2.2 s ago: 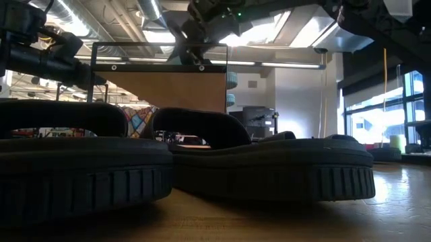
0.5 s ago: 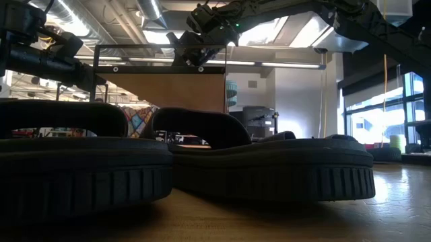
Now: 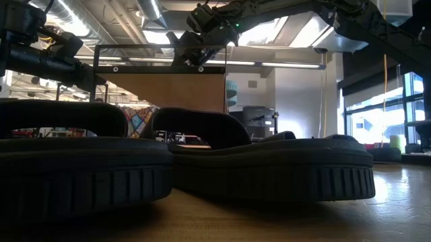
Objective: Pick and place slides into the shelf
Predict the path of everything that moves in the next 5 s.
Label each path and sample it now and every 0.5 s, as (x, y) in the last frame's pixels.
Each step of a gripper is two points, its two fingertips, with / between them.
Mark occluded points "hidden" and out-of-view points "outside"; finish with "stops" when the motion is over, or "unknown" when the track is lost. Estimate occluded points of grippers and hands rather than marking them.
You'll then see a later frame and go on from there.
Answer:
robot's right gripper: (167, 82)/(165, 79) (168, 82)/(166, 80) (167, 82)/(165, 79) (169, 83)/(164, 77) (172, 87)/(165, 78) (174, 89)/(167, 80) (176, 90)/(169, 82) (177, 92)/(168, 82) (179, 92)/(168, 80) (190, 81)/(180, 71) (208, 54)/(202, 50)

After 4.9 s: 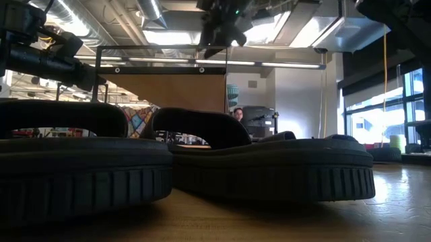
black slide sandal: (349, 150) (349, 150) (349, 150) (349, 150) (349, 150) (349, 150) (349, 150) (346, 150) (339, 150) (327, 149) (308, 147)
robot's right gripper: (205, 58)/(198, 52) (220, 59)/(217, 60) (237, 54)/(232, 56) (249, 41)/(248, 42) (294, 75)/(295, 69) (327, 114)/(327, 105) (336, 136)/(332, 127) (332, 140)/(330, 129) (333, 140)/(333, 132) (327, 138)/(327, 137) (300, 135)/(300, 135)

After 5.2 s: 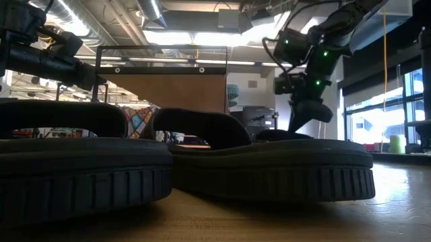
black slide sandal: (300, 147) (291, 143) (295, 149) (295, 149) (295, 149) (292, 144) (288, 138) (284, 133) (274, 129) (271, 134) (266, 141)
black slide sandal: (275, 148) (259, 147) stops
robot's right gripper: (289, 133)/(289, 133) (280, 125)/(280, 125) (287, 134)/(287, 134) (286, 136)/(284, 133) (289, 140)/(281, 128) (285, 139)/(278, 128) (280, 147)/(277, 139) (268, 130)/(267, 130) (250, 122)/(250, 121) (254, 126)/(253, 125) (251, 137)/(251, 136)

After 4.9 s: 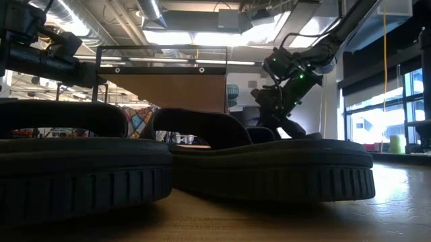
black slide sandal: (271, 139) (257, 146) (257, 146) (257, 146) hidden hidden hidden hidden hidden hidden (230, 147)
robot's right gripper: (254, 136)/(254, 135) (248, 143)/(248, 142) (249, 143)/(247, 141) (252, 147)/(248, 141) (253, 139)/(247, 130) (273, 122)/(268, 115) (299, 125)/(300, 125) (323, 142)/(326, 142) (306, 159)/(308, 158) (283, 151)/(286, 150) (277, 157)/(279, 155)

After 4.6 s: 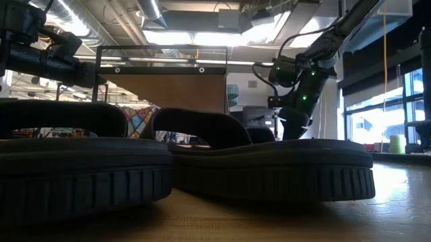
black slide sandal: hidden (230, 147) (217, 147) (210, 147) (205, 147) stops
robot's left gripper: (106, 82)/(106, 82) (106, 82)/(106, 82) (106, 82)/(106, 82) (106, 82)/(106, 82) (106, 82)/(106, 82) (114, 95)/(114, 95) (113, 120)/(113, 120) (121, 115)/(121, 115) (129, 113)/(129, 113) (127, 129)/(127, 129) (132, 136)/(132, 136)
robot's right gripper: (282, 151)/(284, 149) (276, 158)/(277, 157) (259, 149)/(261, 149) (251, 154)/(253, 154) (243, 157)/(245, 157) (250, 156)/(250, 155) (245, 152)/(246, 151) stops

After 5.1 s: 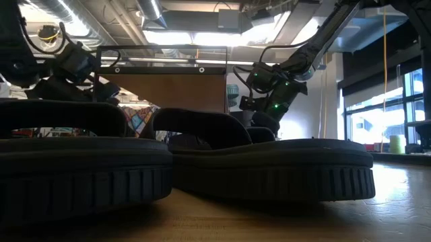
robot's left gripper: (134, 135)/(134, 135) (137, 137)/(137, 137) (142, 142)/(142, 142) (144, 146)/(144, 146) (148, 148)/(148, 148) (152, 149)/(152, 149) (161, 148)/(161, 148) (160, 149)/(160, 149) (160, 149)/(160, 149) (160, 149)/(160, 149) (153, 145)/(153, 145)
robot's right gripper: (244, 151)/(245, 150) (244, 152)/(245, 150) (245, 152)/(245, 151) (245, 152)/(245, 151) (245, 152)/(245, 151) (245, 152)/(246, 151) (241, 149)/(242, 148) (239, 147)/(240, 146) (239, 146)/(241, 145) (235, 147)/(237, 145) (243, 145)/(246, 142)

